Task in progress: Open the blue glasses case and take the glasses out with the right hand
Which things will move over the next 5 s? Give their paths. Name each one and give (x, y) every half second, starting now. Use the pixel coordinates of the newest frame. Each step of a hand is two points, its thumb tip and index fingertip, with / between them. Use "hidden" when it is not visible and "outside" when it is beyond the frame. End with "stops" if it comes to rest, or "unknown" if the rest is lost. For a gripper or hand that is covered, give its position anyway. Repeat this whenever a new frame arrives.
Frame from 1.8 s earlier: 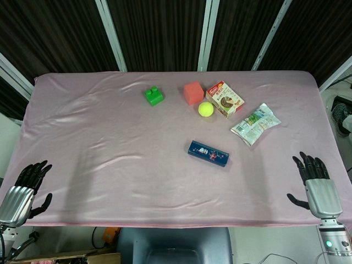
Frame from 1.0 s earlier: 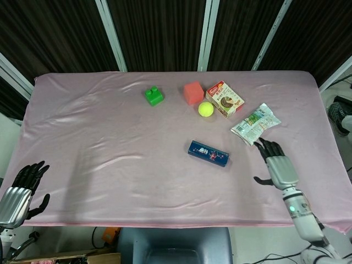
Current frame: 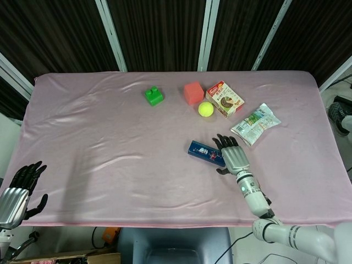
blue glasses case: (208, 153) (208, 151) (207, 148) (207, 148) (207, 148) (207, 148) (207, 148) (206, 148) (205, 148) (203, 145) (202, 143)
right robot hand: (217, 169)/(213, 138) (217, 161)/(213, 130) (217, 154)/(212, 127) (218, 157)/(212, 138) (213, 152)/(207, 139) (213, 152)/(209, 140) (212, 151)/(208, 140) (212, 150)/(208, 139) (210, 148)/(207, 137) (205, 139)/(200, 120) (201, 145)/(195, 126)

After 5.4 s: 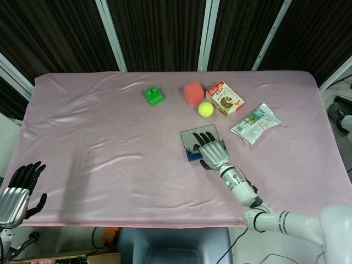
blue glasses case: (202, 143) (200, 145) (195, 152) (201, 162) (216, 164) (226, 156) (226, 153) stops
thin-framed glasses: (204, 149) (202, 151) (201, 156) (208, 160) (218, 157) (220, 149) (219, 147) stops
left robot hand: (45, 194)/(45, 165) (45, 194)/(45, 166) (47, 195)/(48, 167) (52, 197)/(54, 169) (54, 197)/(57, 169) stops
right robot hand: (200, 160)/(194, 148) (195, 166)/(188, 154) (200, 178)/(192, 165) (222, 184)/(213, 171) (240, 171)/(234, 159) (235, 151)/(230, 140) (226, 148)/(220, 136) (219, 146)/(213, 133) (216, 145)/(209, 134) stops

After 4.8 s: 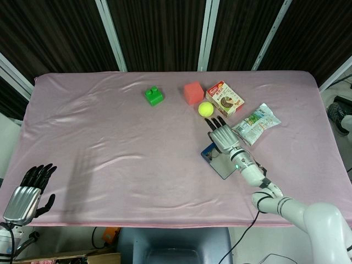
blue glasses case: (225, 154) (222, 151) (218, 148) (216, 145) (217, 142) (221, 140) (222, 141) (222, 142) (221, 139) stops
thin-framed glasses: (219, 148) (217, 145) (213, 141) (213, 138) (216, 135) (223, 133) (229, 162) stops
left robot hand: (53, 195)/(56, 167) (54, 195)/(58, 168) (54, 197)/(58, 169) (55, 197)/(59, 169) (55, 197)/(60, 169) (56, 197)/(61, 169) (57, 197)/(61, 169) (58, 197)/(62, 170) (59, 198)/(63, 170) stops
right robot hand: (215, 145)/(209, 134) (212, 140)/(208, 129) (210, 138)/(206, 128) (210, 135)/(206, 124) (213, 133)/(210, 121) (218, 131)/(215, 118) (219, 132)/(216, 120) (217, 134)/(214, 120) (219, 135)/(214, 109) (217, 141)/(209, 119) (227, 153)/(222, 146)

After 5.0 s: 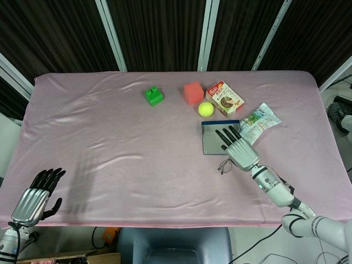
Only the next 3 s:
thin-framed glasses: (229, 163) (229, 163) (229, 163) (226, 164) (207, 163) (172, 165) (156, 168)
right robot hand: (227, 153)/(222, 146) (227, 157)/(223, 149) (227, 158)/(223, 151) (226, 159)/(222, 152) (207, 161)/(202, 152) (171, 161)/(166, 152) (156, 163)/(150, 152)

